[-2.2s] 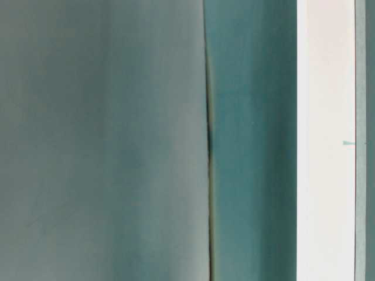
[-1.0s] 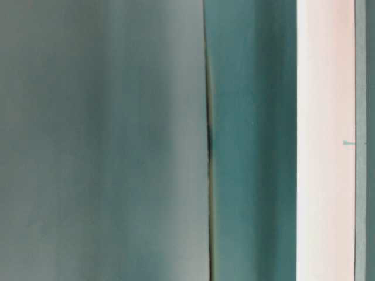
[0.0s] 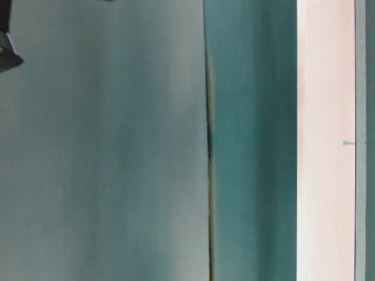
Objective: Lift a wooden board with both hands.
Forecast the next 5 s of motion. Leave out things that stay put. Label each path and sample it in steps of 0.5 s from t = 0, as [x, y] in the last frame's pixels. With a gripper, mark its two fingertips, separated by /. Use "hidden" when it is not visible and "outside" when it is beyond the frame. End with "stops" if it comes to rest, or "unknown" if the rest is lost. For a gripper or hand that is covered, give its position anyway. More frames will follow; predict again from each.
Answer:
pale wooden board: [326, 142] [326, 142] [326, 142] [326, 142] [326, 142] [327, 142] [328, 142] [315, 142] [260, 142] [190, 141] [120, 140]
right gripper: outside outside [279, 1]/[288, 0] [321, 1]/[330, 0] [332, 1]/[341, 0] [334, 0]/[342, 0] [336, 0]/[343, 0] [323, 0]/[330, 0] [270, 0]/[275, 0] outside outside

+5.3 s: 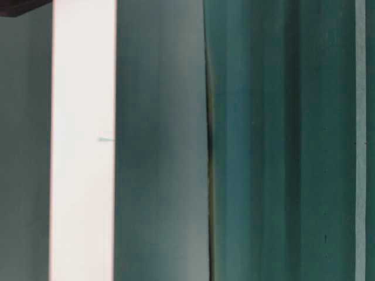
pale wooden board: [83, 140] hidden hidden hidden hidden hidden [113, 143] [158, 144] [230, 146] [280, 147] [310, 147]
right gripper: outside outside outside outside outside outside [122, 1]/[126, 0] [167, 4]/[171, 1] [239, 8]/[242, 2] [291, 9]/[294, 3] [320, 7]/[323, 1]

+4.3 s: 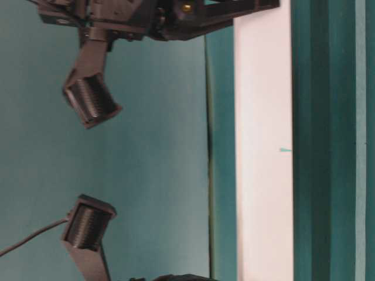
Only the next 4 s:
pale wooden board: [264, 148] [301, 147] [316, 146] [322, 144] [326, 143] stops
right gripper: [276, 9]/[279, 3] [310, 8]/[314, 2] [326, 5]/[329, 0] [333, 3]/[338, 0] [339, 1]/[343, 0] [336, 7]/[344, 0] [322, 13]/[344, 0] [205, 22]/[219, 7] outside
left gripper: outside outside outside outside outside outside [305, 272]/[318, 280] [192, 277]/[203, 280] outside

